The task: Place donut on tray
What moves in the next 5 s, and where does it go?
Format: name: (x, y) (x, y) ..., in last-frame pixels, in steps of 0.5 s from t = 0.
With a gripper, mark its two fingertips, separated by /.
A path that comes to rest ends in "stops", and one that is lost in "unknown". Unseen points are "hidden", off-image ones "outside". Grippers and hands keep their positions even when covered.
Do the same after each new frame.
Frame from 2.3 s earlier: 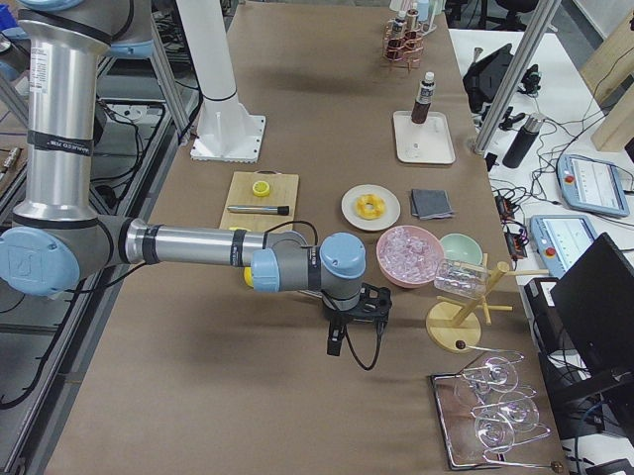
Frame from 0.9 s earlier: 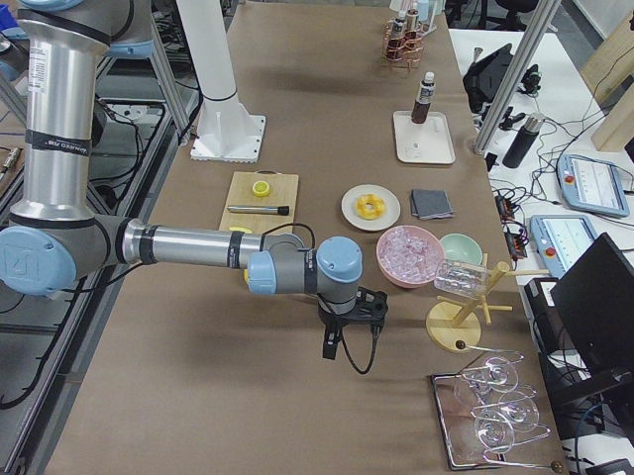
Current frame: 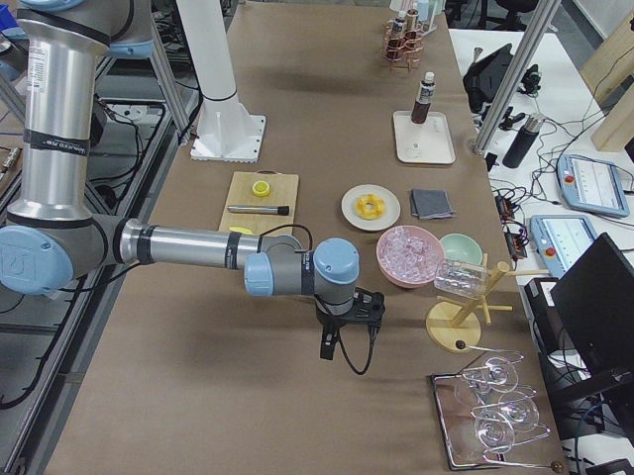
black robot gripper: (326, 358)/(372, 337) (326, 357)/(373, 337) (326, 356)/(373, 335) (327, 355)/(374, 334) (329, 352)/(376, 331) (331, 349)/(378, 329) (333, 344)/(379, 323) (335, 338)/(381, 316) (337, 331)/(382, 309) (343, 299)/(385, 278) (349, 257)/(388, 239)

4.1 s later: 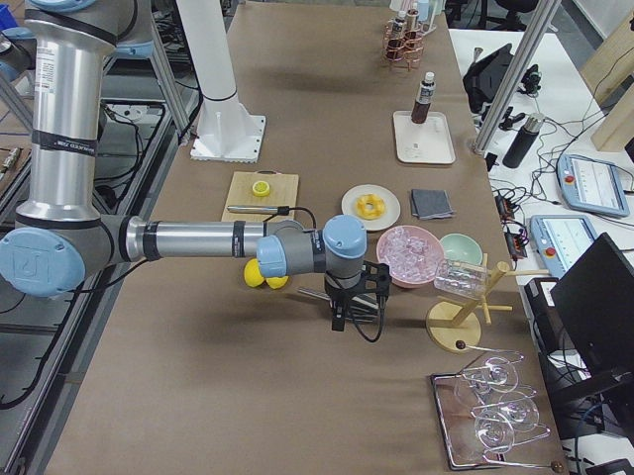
yellow donut: (369, 206) (369, 206) (369, 206) (369, 206) (369, 206) (369, 206) (369, 206) (369, 206) (369, 206) (371, 203) (377, 191)
round white plate: (371, 208) (371, 208) (371, 208) (371, 208) (371, 208) (371, 208) (371, 208) (371, 208) (371, 208) (372, 205) (378, 193)
black robot gripper: (338, 330)/(382, 307) (344, 288)/(386, 267) (351, 246)/(389, 228) (355, 220)/(390, 204) (352, 225)/(386, 209) (350, 229)/(383, 213) (350, 232)/(383, 216) (351, 233)/(382, 218) (352, 233)/(382, 219) (355, 227)/(383, 215) (360, 212)/(388, 202)

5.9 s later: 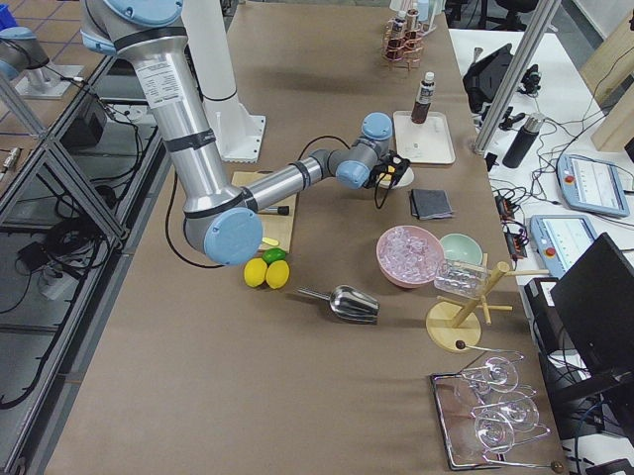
yellow donut: (387, 170) (398, 154) (408, 138) (417, 128) (421, 130) (421, 133) stops
round white plate: (388, 171) (399, 155) (409, 139) (418, 128) (422, 130) (422, 133) stops
black robot gripper: (369, 187)/(397, 178) (379, 168)/(405, 160) (388, 149)/(413, 142) (394, 136)/(417, 130) (394, 136)/(416, 129) (392, 137)/(414, 129) (390, 138)/(413, 129) (389, 143)/(414, 132) (388, 154)/(416, 141) (387, 184)/(421, 168) (375, 226)/(412, 206)

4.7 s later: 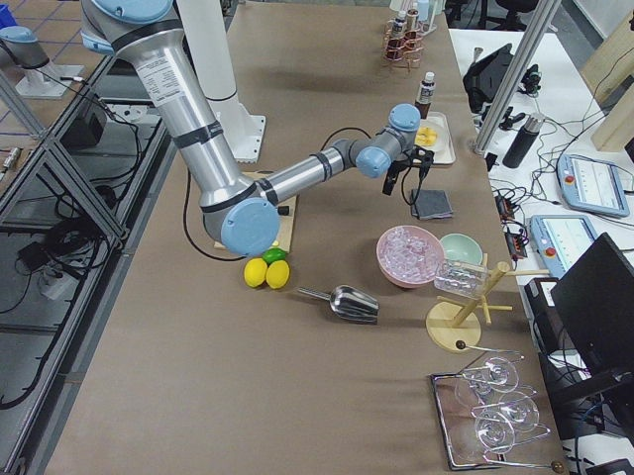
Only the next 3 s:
black robot gripper: (386, 194)/(423, 177) (370, 241)/(407, 220) (343, 291)/(383, 268) (327, 329)/(371, 303) (328, 338)/(373, 312) (331, 343)/(376, 317) (333, 346)/(378, 320)

